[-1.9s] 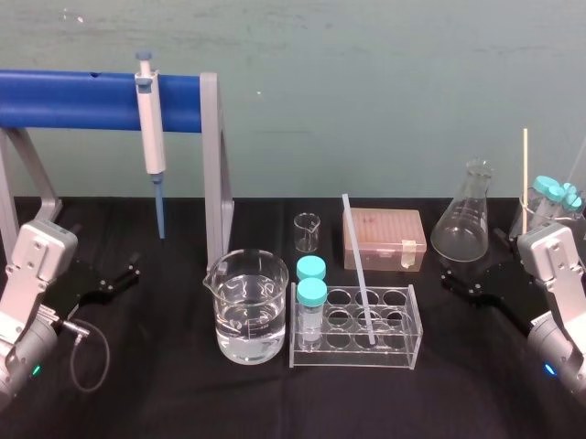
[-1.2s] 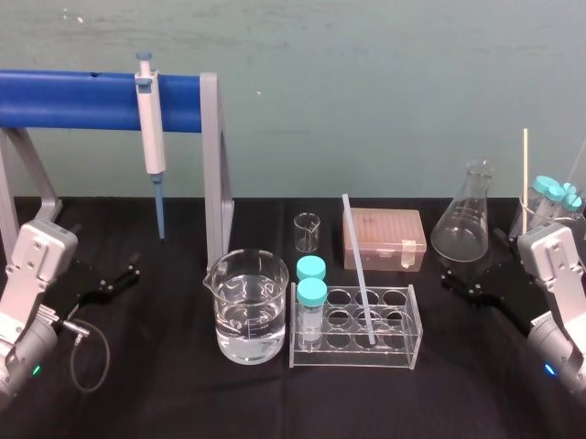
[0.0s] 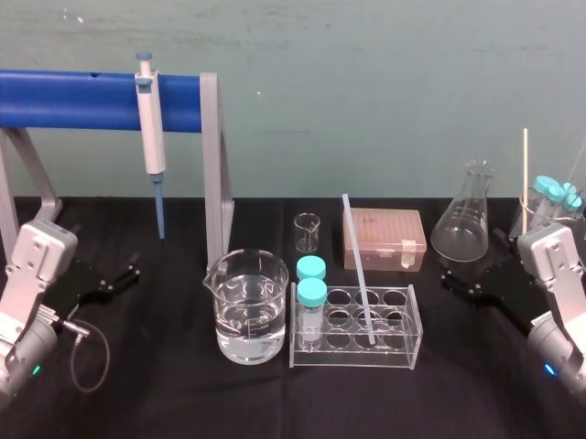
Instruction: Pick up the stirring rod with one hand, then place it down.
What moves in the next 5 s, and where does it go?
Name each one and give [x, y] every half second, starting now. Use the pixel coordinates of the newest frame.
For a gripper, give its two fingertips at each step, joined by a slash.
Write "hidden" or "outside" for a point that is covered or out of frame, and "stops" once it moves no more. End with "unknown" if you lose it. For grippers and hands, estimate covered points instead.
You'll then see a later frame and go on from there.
white stirring rod: [359, 269] [359, 269] [359, 269] [359, 269] [359, 269] [359, 269] [359, 269] [360, 268] [355, 265] [359, 245] [387, 187]
robot's right gripper: [441, 260]/[491, 234] [442, 253]/[492, 229] [387, 218]/[429, 206] [337, 233]/[377, 218] [322, 241]/[362, 226] [323, 240]/[359, 226] [333, 236]/[351, 229] [343, 234]/[346, 232] [336, 232]/[340, 230] [338, 224]/[342, 221] [377, 138]/[381, 135]

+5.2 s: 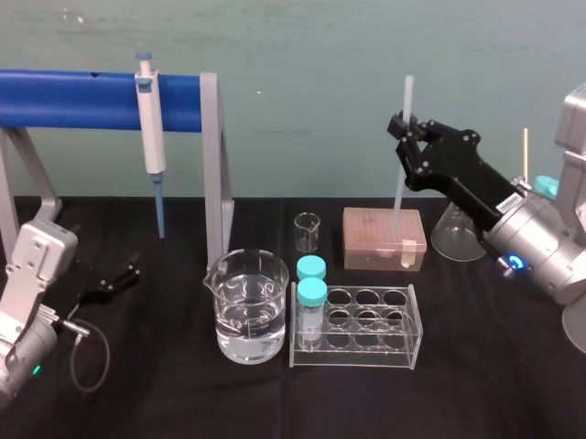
white stirring rod: [402, 156] [402, 157] [402, 158] [402, 159] [400, 160] [397, 161] [399, 160] [400, 161] [400, 161] [400, 163] [396, 175]
robot's right gripper: [391, 119]/[396, 117] [395, 119]/[399, 116] [393, 122]/[398, 120] [389, 125]/[394, 122] [388, 125]/[392, 123] [385, 127]/[389, 124] [386, 125]/[390, 123] [387, 126]/[391, 123] stops

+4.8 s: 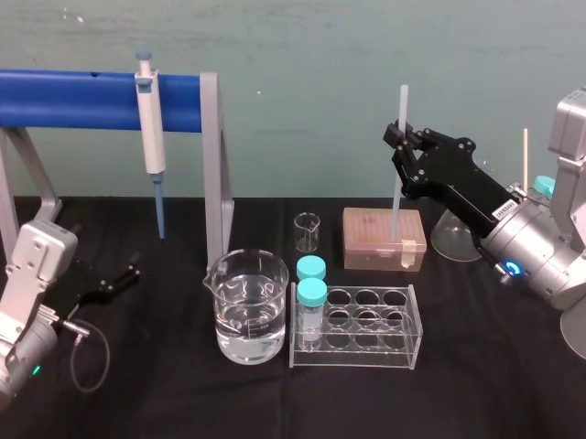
white stirring rod: [399, 164] [391, 192] [383, 216] [374, 226] [369, 239] [364, 256] [363, 262] [363, 265] [353, 269] stops
robot's right gripper: [386, 129]/[390, 127] [379, 149]/[383, 146] [372, 185]/[376, 182] [363, 195]/[366, 192] [356, 210]/[359, 207] [350, 227]/[353, 224] [350, 237]/[354, 235] [350, 238]/[354, 235] [339, 241]/[359, 227] [338, 239]/[375, 215] [423, 229]/[473, 219]

